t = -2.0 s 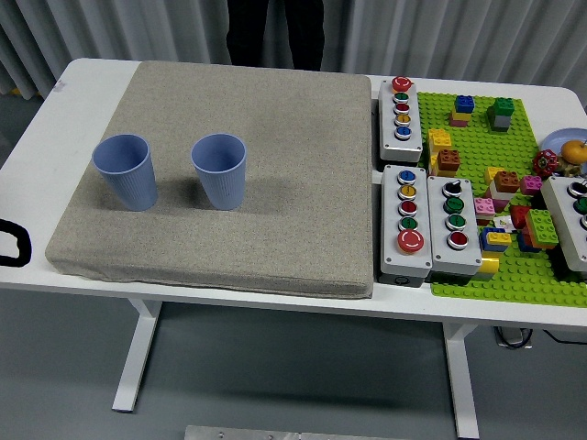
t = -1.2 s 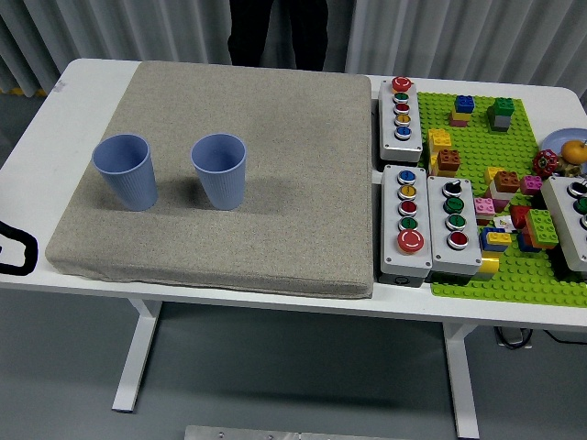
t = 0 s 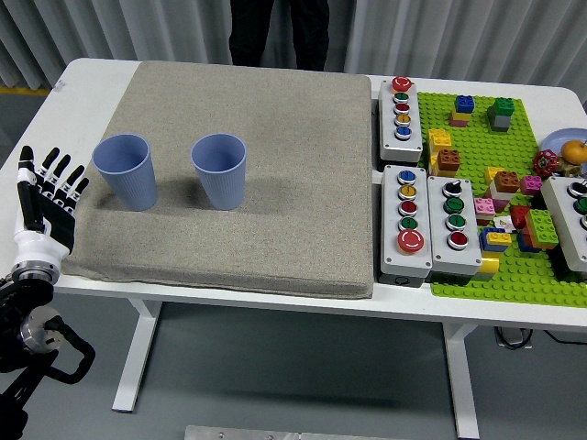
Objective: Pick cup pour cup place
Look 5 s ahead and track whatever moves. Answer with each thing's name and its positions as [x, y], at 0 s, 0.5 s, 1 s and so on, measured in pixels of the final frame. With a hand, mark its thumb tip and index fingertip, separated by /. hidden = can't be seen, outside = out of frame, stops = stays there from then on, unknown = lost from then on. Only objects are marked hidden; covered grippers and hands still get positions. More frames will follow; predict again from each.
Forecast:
robot hand: [27, 148]/[56, 150] [62, 159]/[74, 163] [99, 162]/[82, 158] [83, 150]/[72, 151] [80, 148]/[72, 147] [90, 163]/[60, 147] [102, 175]/[69, 153] [110, 185]/[77, 162] [116, 186]/[80, 161] [125, 188]/[85, 157] [132, 186]/[90, 152]

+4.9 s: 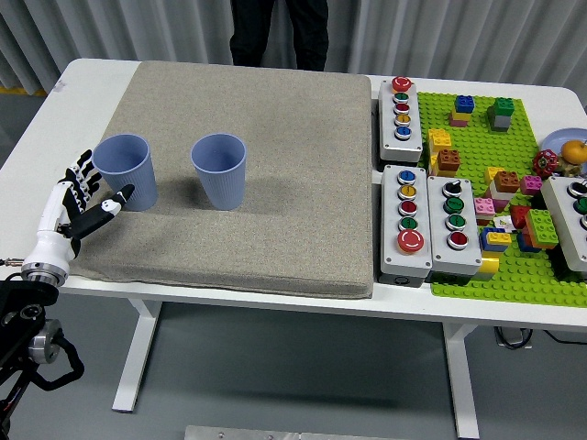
blue plastic cup: [127, 171] [127, 171] [127, 171] [127, 171] [127, 171] [128, 170] [127, 171] [126, 171] [128, 169] [126, 156] [135, 146]
robot hand: [131, 187]/[89, 152] [135, 184]/[93, 149] [143, 181]/[98, 152] [147, 177]/[100, 153] [153, 177]/[106, 154] [155, 174]/[108, 152] [151, 171]/[104, 149] [152, 169]/[104, 148] [153, 166]/[106, 146] [152, 153]/[103, 134] [165, 150]/[113, 118]

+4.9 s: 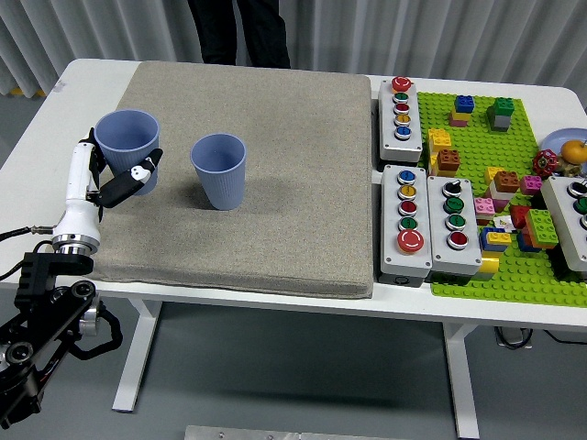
blue plastic cup: [129, 149] [156, 131] [150, 110] [166, 115] [175, 118] [172, 120] [169, 120] stops
robot hand: [160, 151]/[106, 124] [186, 145]/[138, 97] [183, 129]/[140, 71] [191, 141]/[170, 77] [195, 149]/[189, 83] [191, 149]/[189, 85] [186, 150]/[187, 85] stops

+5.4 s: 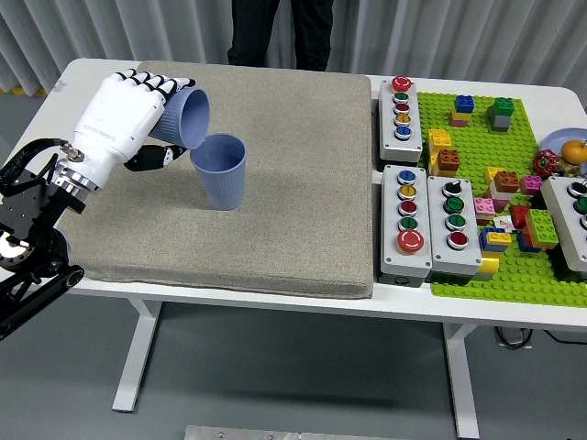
blue plastic cup: [171, 116] [162, 114] [148, 95] [134, 113] [128, 148] [128, 172] [125, 179] [128, 181] [132, 184] [138, 188] [139, 190]
robot hand: [185, 148]/[193, 82] [181, 144]/[182, 79] [177, 119]/[147, 58] [165, 117]/[112, 82] [156, 144]/[104, 124] [156, 166]/[105, 148] [153, 172]/[102, 155] [155, 174]/[105, 158] [159, 178]/[110, 162] [162, 184]/[113, 166] [163, 192]/[111, 171]

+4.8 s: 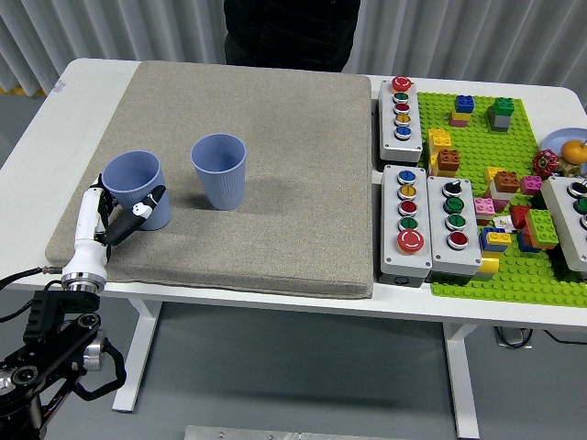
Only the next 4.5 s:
robot hand: [162, 189]/[111, 169] [164, 197]/[112, 174] [141, 184]/[92, 158] [84, 141]/[41, 114] [28, 94]/[1, 75] [10, 82]/[0, 70] outside outside outside outside
human hand on the left: outside outside [269, 92]/[241, 115] [238, 167]/[196, 189] [243, 138]/[228, 149] [280, 70]/[273, 74] outside outside outside outside
human hand on the right: outside outside outside outside [253, 16]/[251, 21] [256, 2]/[259, 8] [295, 2]/[292, 7] outside outside outside

